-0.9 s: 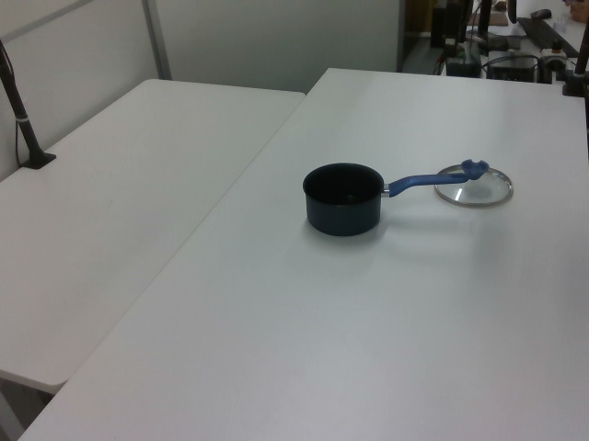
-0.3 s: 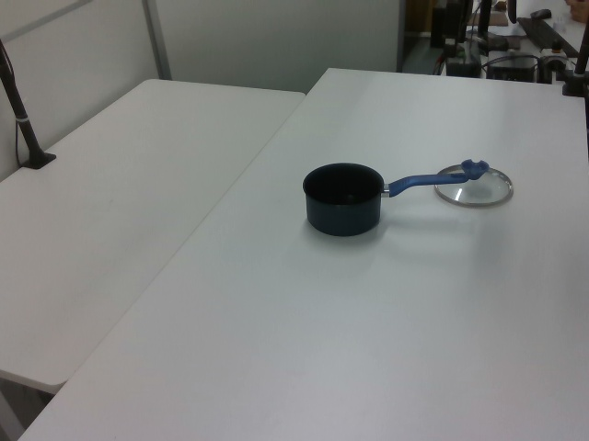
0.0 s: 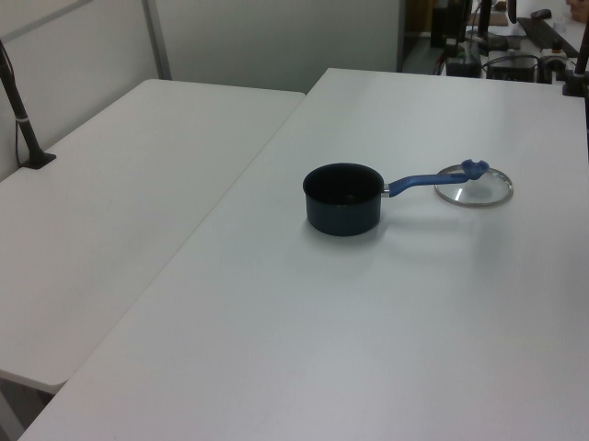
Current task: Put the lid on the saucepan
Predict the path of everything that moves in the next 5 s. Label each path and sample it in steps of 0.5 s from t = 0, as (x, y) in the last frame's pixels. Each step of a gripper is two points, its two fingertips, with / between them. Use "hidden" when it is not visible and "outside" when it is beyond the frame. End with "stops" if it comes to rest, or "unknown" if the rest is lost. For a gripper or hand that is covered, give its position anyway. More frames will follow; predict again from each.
glass lid with blue knob: (474, 185) (474, 185) (474, 185) (474, 185) (474, 185) (462, 157) (416, 117) (365, 145) (349, 166) (347, 174) (346, 180)
gripper: (458, 42)/(450, 57) (469, 61)/(469, 79) (475, 123)/(475, 143) (472, 151)/(474, 172) (472, 166)/(472, 180) (466, 147)/(465, 161) (425, 91)/(419, 103) (368, 127)/(357, 140) (357, 147)/(342, 158) (357, 157)/(339, 167) (360, 161)/(337, 175)

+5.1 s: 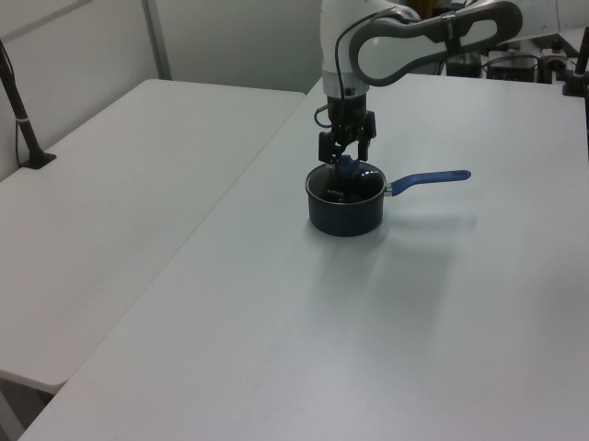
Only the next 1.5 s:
gripper: (362, 161)/(335, 177) (371, 120)/(343, 133) (445, 46)/(417, 57) (462, 37)/(450, 53)

